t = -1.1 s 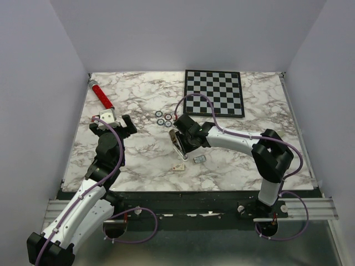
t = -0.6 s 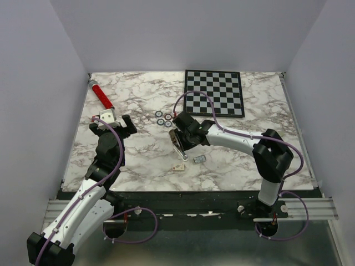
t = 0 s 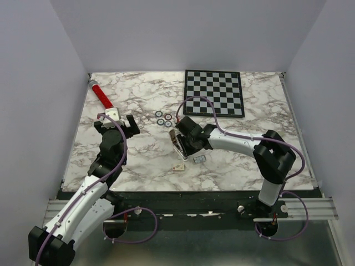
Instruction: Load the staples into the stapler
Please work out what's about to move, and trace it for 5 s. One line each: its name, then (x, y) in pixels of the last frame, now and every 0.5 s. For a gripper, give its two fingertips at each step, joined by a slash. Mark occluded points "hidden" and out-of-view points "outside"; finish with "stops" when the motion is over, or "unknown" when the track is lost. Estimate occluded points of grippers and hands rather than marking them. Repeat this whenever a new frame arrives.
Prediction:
white stapler: (178, 145) (178, 145) (178, 145) (178, 145) (179, 146) (179, 147) (179, 147) (179, 148) (180, 151) stops
robot's left gripper: (111, 120)/(131, 116) (132, 121)/(151, 121) (152, 119)/(167, 119) (156, 124)/(171, 123) (161, 126)/(172, 127) (162, 130)/(170, 130) (166, 129)/(169, 129) (170, 132)/(173, 133) (182, 144)/(184, 145) (178, 144)/(181, 145) (151, 134)/(159, 132)

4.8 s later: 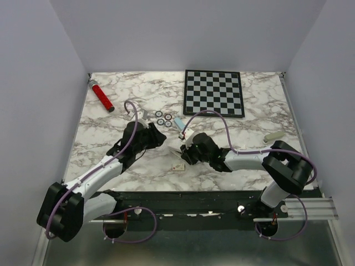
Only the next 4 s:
white stapler: (178, 153) (178, 151) (178, 151) (178, 151) (177, 146) (176, 138) (175, 131) stops
robot's left gripper: (160, 138)/(166, 136) (145, 131)/(154, 129) (126, 124)/(144, 122) (118, 123)/(137, 121) (118, 123)/(137, 121) (116, 123)/(136, 120) (114, 123)/(134, 120) (108, 125)/(128, 120) (79, 121)/(101, 112)
robot's right gripper: (181, 156)/(184, 153) (182, 160)/(189, 152) (178, 150)/(186, 142) (181, 156)/(188, 149) (183, 156)/(186, 153) (183, 156)/(186, 153) (178, 136)/(182, 134) (178, 128)/(190, 122) (243, 104)/(262, 109)

